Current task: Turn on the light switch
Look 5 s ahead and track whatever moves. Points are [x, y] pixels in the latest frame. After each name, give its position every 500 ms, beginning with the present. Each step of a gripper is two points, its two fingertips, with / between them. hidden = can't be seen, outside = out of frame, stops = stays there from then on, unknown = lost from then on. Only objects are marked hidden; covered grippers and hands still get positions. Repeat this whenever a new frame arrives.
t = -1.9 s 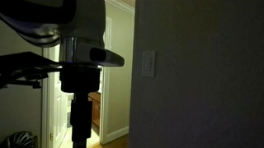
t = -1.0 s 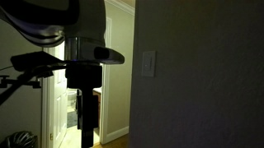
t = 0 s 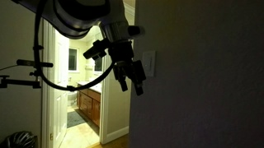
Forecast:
gripper: [140, 95]/[126, 92] [145, 83]/[137, 81] [145, 71]/[144, 71] [149, 65]/[148, 65] [152, 64]/[151, 64] [152, 64]/[151, 64] [152, 64]/[151, 64] [152, 67]/[151, 67] [151, 68]/[150, 68] [150, 62]/[149, 62] [147, 63]/[146, 63]

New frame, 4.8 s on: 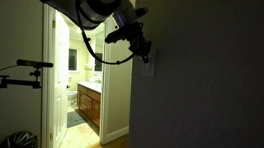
gripper: [148, 62]/[147, 62] [148, 64]/[147, 64] [150, 63]/[149, 63] [149, 63]/[148, 63] [151, 64]/[150, 64] [151, 64]/[150, 64] [151, 64]/[150, 64] [151, 64]/[150, 64] [151, 64]/[150, 64] [146, 74]/[145, 74] [130, 91]/[129, 91]

